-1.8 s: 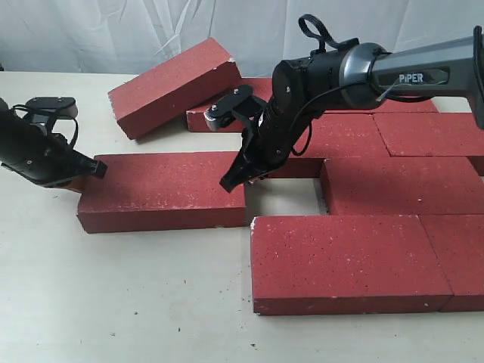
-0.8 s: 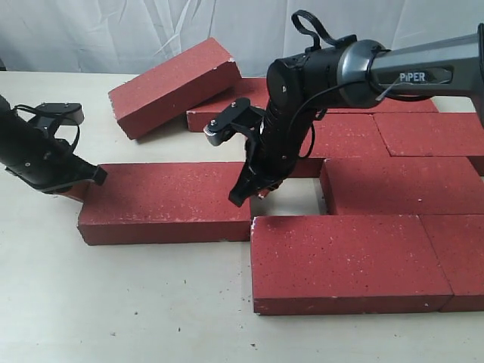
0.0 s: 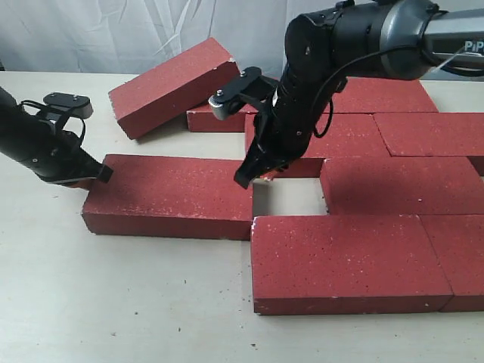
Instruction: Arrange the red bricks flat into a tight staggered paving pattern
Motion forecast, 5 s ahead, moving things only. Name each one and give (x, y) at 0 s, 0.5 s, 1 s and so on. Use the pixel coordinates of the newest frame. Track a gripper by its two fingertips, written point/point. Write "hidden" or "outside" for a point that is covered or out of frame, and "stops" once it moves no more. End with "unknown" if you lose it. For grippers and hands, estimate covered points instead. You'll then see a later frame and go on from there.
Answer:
red brick: (169, 197) (169, 198) (171, 198) (176, 200) (184, 199) (198, 198) (221, 198) (241, 197) (251, 196) stops
robot's left gripper: (105, 189)/(105, 190) (102, 193)/(102, 193) (102, 193)/(102, 193) (103, 197)/(103, 197) (109, 193)/(109, 193) (117, 189)/(118, 189) (146, 195)/(147, 195) (166, 192)/(166, 192) (177, 196)/(177, 196) (145, 171)/(145, 171) (110, 119)/(110, 119)
robot's right gripper: (259, 179)/(259, 179) (230, 244)/(230, 244) (233, 233)/(233, 233) (238, 230)/(238, 230) (250, 202)/(250, 202) (320, 129)/(320, 129) (319, 126)/(319, 126) (319, 126)/(319, 126) (317, 126)/(317, 125) (310, 117)/(310, 117) (281, 50)/(281, 50)

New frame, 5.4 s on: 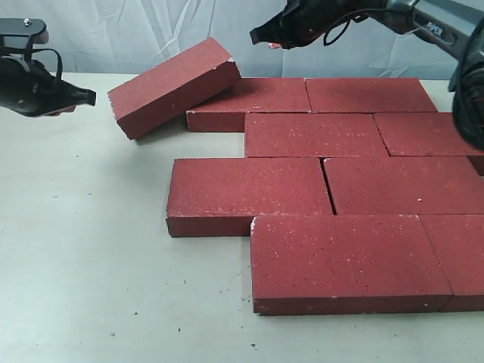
red brick: (175, 88) (175, 88) (175, 88) (172, 89) (167, 92) (160, 97) (152, 107) (142, 126) (132, 145) (127, 151) (125, 147)
robot's left gripper: (76, 108)/(76, 108) (94, 131)/(94, 131) (98, 127)/(98, 127) (118, 133)/(119, 133) (113, 123)/(113, 123) (96, 113)/(96, 113) (65, 115)/(66, 115) (40, 124)/(40, 124) (62, 160)/(62, 160) (107, 174)/(107, 174) (95, 157)/(95, 157)
robot's right gripper: (269, 43)/(269, 43) (249, 44)/(249, 44) (245, 56)/(245, 56) (230, 59)/(230, 59) (231, 55)/(231, 55) (230, 65)/(230, 65) (221, 86)/(221, 86) (216, 118)/(216, 118) (194, 178)/(194, 178) (175, 163)/(175, 163) (170, 173)/(170, 173)

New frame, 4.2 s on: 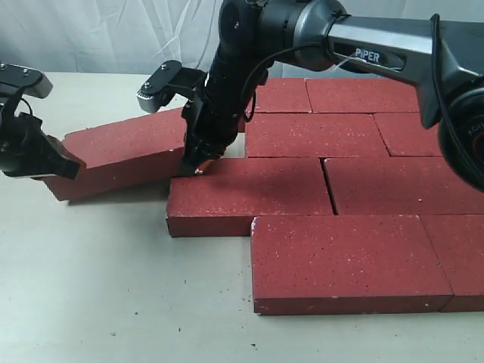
red brick: (128, 153) (126, 149) (125, 146) (123, 142) (121, 138) (119, 133) (119, 132) (119, 132) (113, 141) stops
robot's left gripper: (87, 171)/(88, 171) (96, 156)/(96, 156) (103, 152)/(103, 152) (112, 153)/(112, 153) (105, 144)/(106, 144) (9, 104)/(9, 104) (8, 105)/(8, 105) (45, 107)/(46, 107) (61, 106)/(61, 106) (33, 112)/(33, 112) (47, 126)/(48, 126)
robot's right gripper: (191, 168)/(191, 168) (154, 152)/(154, 152) (230, 181)/(230, 181) (219, 160)/(219, 160) (219, 157)/(219, 157) (218, 114)/(218, 114) (220, 114)/(220, 114) (206, 123)/(207, 123) (189, 123)/(189, 123) (223, 101)/(223, 101) (287, 121)/(287, 121)

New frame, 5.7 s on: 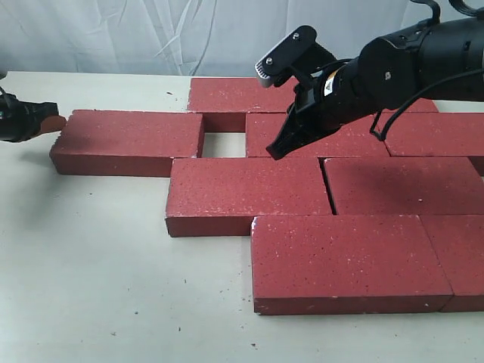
red brick: (129, 143) (136, 144) (145, 144) (157, 144) (164, 145) (172, 145) stops
robot's left gripper: (67, 123)/(67, 123) (74, 124)/(75, 124) (63, 131)/(63, 131) (97, 140)/(97, 140) (112, 142)/(112, 142) (112, 141)/(112, 141) (89, 131)/(89, 131) (92, 64)/(93, 64) (5, 76)/(6, 76) outside outside
robot's right gripper: (290, 127)/(290, 127) (290, 126)/(290, 126) (290, 126)/(290, 125) (289, 124)/(289, 124) (289, 124)/(289, 124) (289, 124)/(289, 124) (288, 121)/(288, 121) (286, 94)/(286, 93) (442, 87)/(442, 87) outside outside

